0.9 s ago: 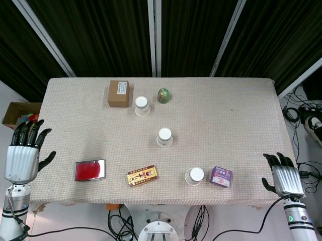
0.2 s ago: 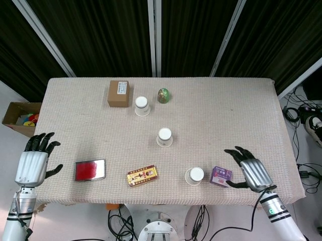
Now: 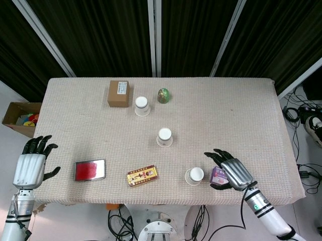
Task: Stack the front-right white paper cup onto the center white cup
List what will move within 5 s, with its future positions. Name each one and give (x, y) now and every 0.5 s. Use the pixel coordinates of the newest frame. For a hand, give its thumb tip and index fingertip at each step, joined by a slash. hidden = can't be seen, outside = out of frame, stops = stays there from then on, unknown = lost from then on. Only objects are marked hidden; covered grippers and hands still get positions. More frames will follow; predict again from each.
white paper cup: (195, 176) (195, 176) (193, 165) (176, 137) (165, 135) stops
left robot hand: (60, 168)/(57, 146) (58, 167)/(55, 146) (55, 168)/(51, 147) (51, 168)/(47, 148) (51, 169)/(47, 149) (50, 169)/(47, 149) (46, 172)/(42, 152) (40, 178)/(34, 157) (33, 182)/(26, 162) (32, 183)/(24, 163) (30, 184)/(22, 164)
right robot hand: (211, 185)/(204, 153) (197, 189)/(187, 165) (194, 172)/(188, 160) (175, 143)/(170, 131) (165, 141)/(159, 129) (164, 138)/(158, 127) (174, 135)/(164, 110) (165, 123)/(154, 96) (149, 118)/(137, 95) (146, 115)/(136, 94) (145, 115)/(135, 95)

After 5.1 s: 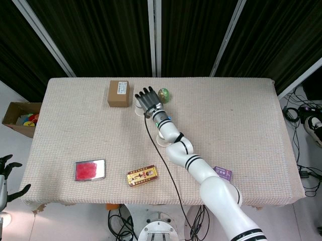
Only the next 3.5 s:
white paper cup: (142, 106) (143, 105) (143, 109) (171, 119) (168, 128) (162, 133) (165, 138) (165, 138)
left robot hand: (30, 185)/(22, 165) (28, 186)/(20, 166) (35, 181)/(27, 161) (43, 178)/(37, 157) (42, 178)/(36, 158) (42, 180)/(35, 159) (42, 180)/(36, 160) (41, 177)/(36, 157)
right robot hand: (144, 115)/(135, 95) (143, 109)/(137, 94) (146, 111)/(139, 98) (176, 121)/(168, 107) (173, 130)/(163, 117) (167, 135)/(155, 122) (179, 141)/(162, 122) (206, 133)/(194, 107)

